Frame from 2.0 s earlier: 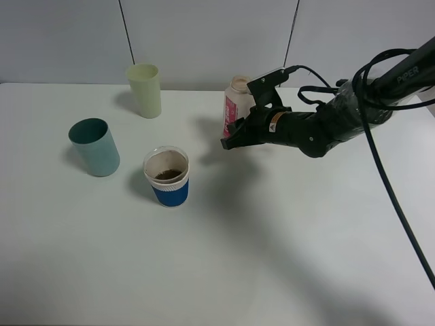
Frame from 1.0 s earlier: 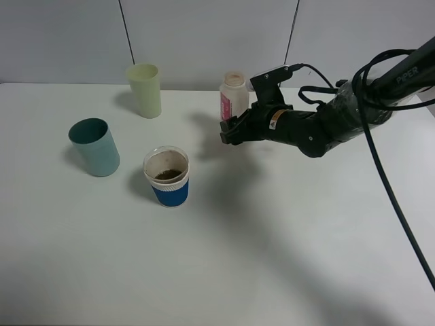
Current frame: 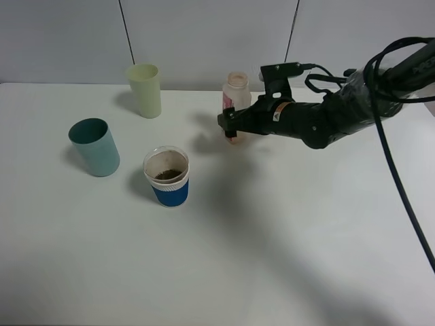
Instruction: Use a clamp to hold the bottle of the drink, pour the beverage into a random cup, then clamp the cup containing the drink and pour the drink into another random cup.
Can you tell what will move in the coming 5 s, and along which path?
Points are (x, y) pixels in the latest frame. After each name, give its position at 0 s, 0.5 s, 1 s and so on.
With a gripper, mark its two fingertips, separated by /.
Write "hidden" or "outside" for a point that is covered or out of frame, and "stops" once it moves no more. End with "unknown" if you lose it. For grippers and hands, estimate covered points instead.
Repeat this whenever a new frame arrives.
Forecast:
right gripper: (225, 127)/(219, 119) (229, 100)/(223, 93) (243, 54)/(237, 49) (266, 31)/(261, 27) (305, 25)/(301, 21) (350, 34)/(347, 29) (369, 101)/(366, 96) (413, 140)/(411, 134) (431, 202)/(429, 196) outside outside

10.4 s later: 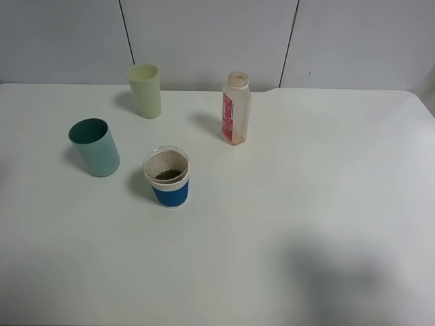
left gripper: outside (22, 122)/(20, 116) (55, 135)/(53, 129) (82, 155)/(80, 149) (102, 177)/(100, 172) (125, 186)/(119, 180) (152, 204)/(115, 187) (152, 211)/(115, 191) (156, 206)/(118, 184) (162, 203)/(123, 180) (169, 204)/(130, 180)

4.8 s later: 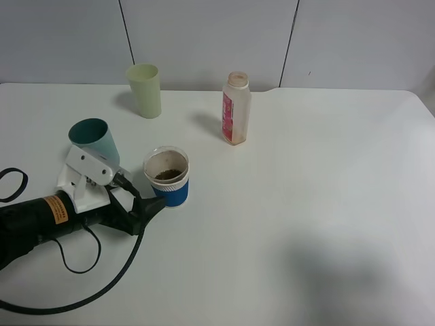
blue and white cup: (167, 177) (169, 175) (169, 175) (169, 175) (172, 174) (168, 165) (162, 153) (128, 160) (93, 166) (63, 169) (45, 165)
left gripper: (165, 202)/(126, 179) (172, 206)/(134, 181) (187, 206)/(149, 180) (199, 196)/(160, 172) (202, 192)/(164, 169) (197, 185)/(161, 162) (190, 175)/(156, 154) (159, 180)/(127, 160) (125, 184)/(96, 165) (95, 185)/(68, 167) (79, 179)/(52, 163)

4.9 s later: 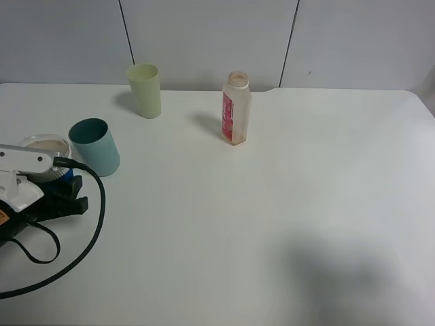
blue and white cup: (48, 167) (29, 154) (11, 126) (1, 109) (2, 104) (2, 100) (10, 104) (18, 107) (30, 110) (35, 111) (36, 114)
left gripper: (82, 181)/(54, 165) (65, 167)/(38, 152) (37, 139)/(14, 125) (22, 122)/(0, 109) (23, 118)/(0, 106) (24, 116)/(0, 103) (35, 123)/(13, 109) (46, 129)/(25, 115) (55, 133)/(35, 118) (57, 135)/(38, 120) (56, 140)/(38, 123)

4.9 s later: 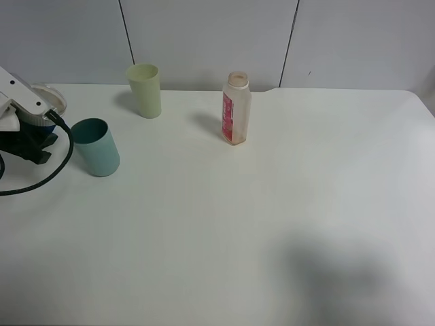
left gripper: (56, 139)/(38, 123) (54, 141)/(37, 124) (55, 137)/(40, 121) (53, 139)/(39, 122) (51, 142)/(37, 125) (50, 141)/(37, 123) (48, 141)/(36, 123) (46, 141)/(36, 123) (43, 139)/(34, 122) (40, 139)/(32, 122) (38, 140)/(30, 122)

